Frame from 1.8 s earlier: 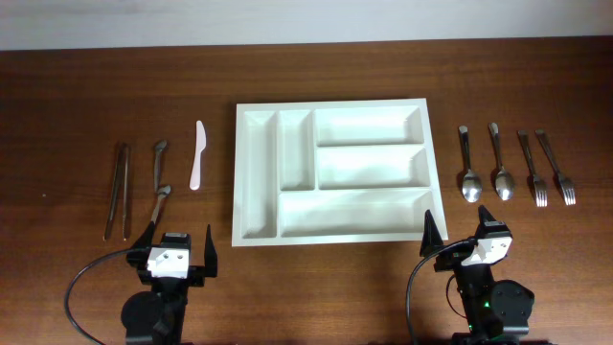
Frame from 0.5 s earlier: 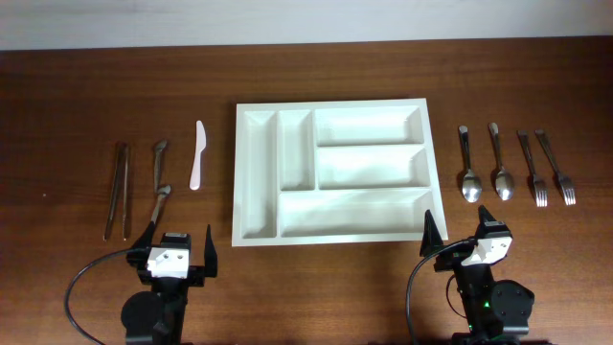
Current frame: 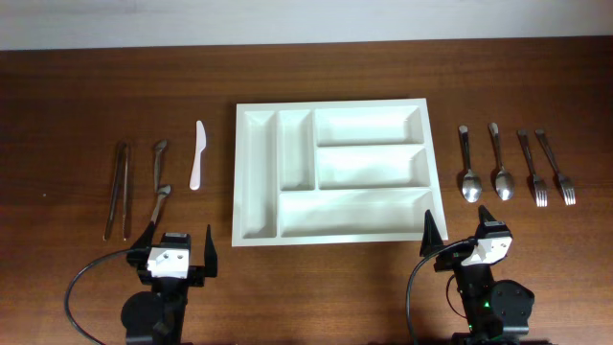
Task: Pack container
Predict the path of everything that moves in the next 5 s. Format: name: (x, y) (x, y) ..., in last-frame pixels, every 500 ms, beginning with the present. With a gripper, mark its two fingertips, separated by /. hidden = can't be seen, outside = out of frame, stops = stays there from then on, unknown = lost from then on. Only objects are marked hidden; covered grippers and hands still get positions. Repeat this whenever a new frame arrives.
large metal spoon: (468, 166) (468, 166) (468, 166) (468, 166) (468, 166) (468, 166) (466, 166) (464, 167) (462, 168) (442, 142) (421, 116)
robot's right gripper: (429, 213)/(478, 208) (429, 213)/(478, 208) (451, 197)/(502, 201) (528, 93)/(585, 110) (492, 121)/(538, 121) (469, 147)/(496, 143) (468, 167)/(491, 165) (463, 174)/(476, 173) (458, 172)/(458, 172) (477, 132)/(477, 132) (424, 125)/(424, 125)

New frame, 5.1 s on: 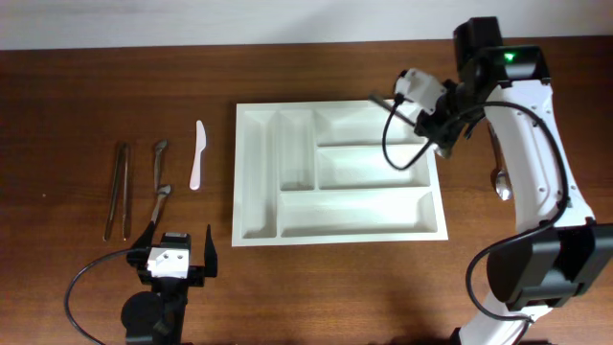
large metal spoon: (410, 125) (378, 141) (370, 162) (366, 170) (363, 177) stops
large metal spoon: (500, 163) hidden hidden hidden (500, 163) (500, 163) (500, 163) (500, 163) (482, 134) (464, 104) (446, 75)
robot's right gripper: (415, 132)/(415, 131) (385, 146)/(385, 145) (378, 172)/(378, 172) (374, 179)/(376, 159) (427, 118)/(453, 100) (504, 130)/(530, 127) (482, 169)/(506, 168) (492, 166)/(512, 165) (495, 171)/(506, 171) (507, 160)/(507, 160) (452, 77)/(452, 77)

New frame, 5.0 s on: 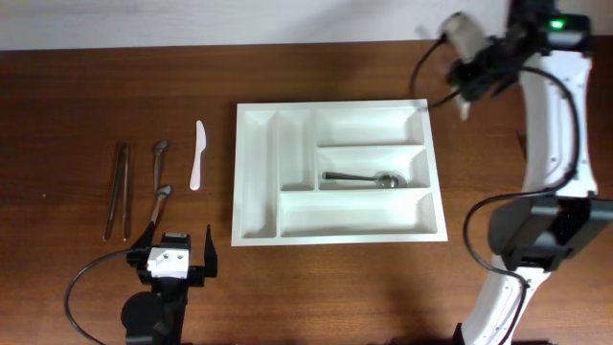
large metal spoon: (446, 75) (388, 149) (358, 172) stops
metal fork: (533, 170) (533, 170) hidden (533, 170) (533, 170) (533, 170) (533, 170) (531, 170) (525, 157) (490, 101) (408, 62)
robot's right gripper: (452, 77)/(452, 77) (380, 125)/(380, 125) (387, 128)/(390, 119) (468, 117)/(504, 99) (545, 126)/(576, 123) (536, 156)/(567, 155) (522, 176)/(552, 176) (527, 181)/(537, 182) (525, 176)/(532, 177) (493, 97)/(501, 96) (402, 77)/(407, 70)

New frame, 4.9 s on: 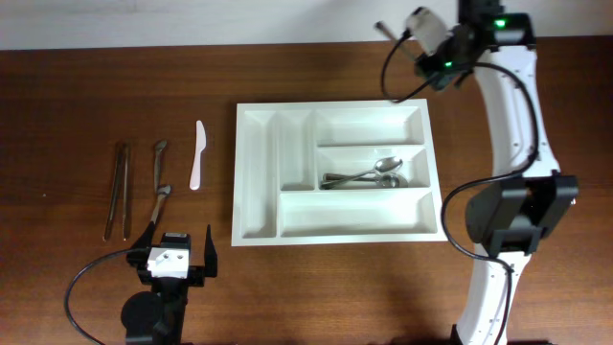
metal fork: (414, 55) (384, 94) (370, 115) (367, 123) stops
robot's right gripper: (417, 71)/(423, 65) (386, 96)/(388, 88) (380, 128)/(381, 121) (379, 129)/(381, 118) (390, 120)/(402, 100) (535, 119)/(564, 109) (594, 145)/outside (560, 174)/(581, 171) (552, 177)/(566, 176) (556, 174)/(559, 173) (547, 168)/(566, 167)

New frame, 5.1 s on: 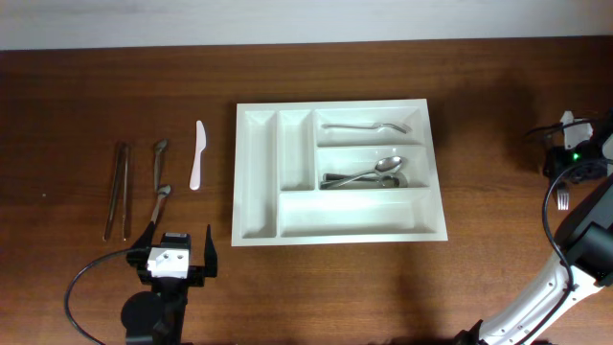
metal fork: (556, 172) (561, 175) (544, 163) (493, 130) (442, 97) (411, 95) (392, 114) (374, 133) (367, 140) stops
robot's right gripper: (546, 172)/(568, 171) (558, 182)/(573, 184) (556, 182)/(556, 182) (559, 163)/(559, 163) (469, 67)/(469, 67) (371, 92)/(371, 92) (367, 122)/(367, 122) (360, 120)/(366, 99) (499, 70)/(545, 76) (514, 75)/(559, 86) (514, 75)/(558, 86)

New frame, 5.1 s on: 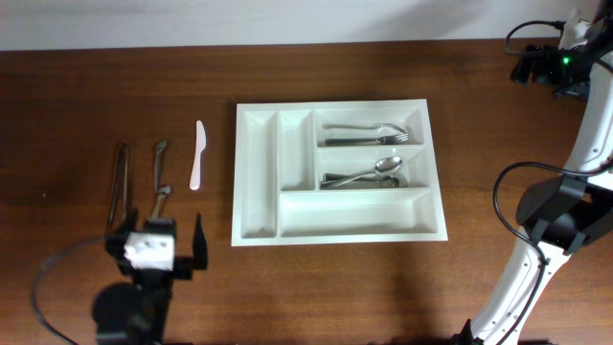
small metal teaspoon: (158, 166) hidden (158, 166) (158, 166) (158, 166) (158, 166) (158, 166) (158, 166) (159, 166) (156, 158) (147, 137)
small metal teaspoon: (157, 213) (157, 213) (157, 213) (157, 213) (157, 213) (157, 213) (157, 213) (157, 213) (157, 213) (163, 214) (176, 216)
robot's left gripper: (137, 209)/(196, 213) (134, 137)/(189, 155) (149, 142)/(199, 158) (133, 158)/(182, 167) (132, 153)/(178, 158) (136, 145)/(179, 150) (151, 153)/(178, 154) (150, 156)/(177, 156) (156, 157)/(172, 157) (162, 158)/(162, 158) (153, 145)/(153, 145)

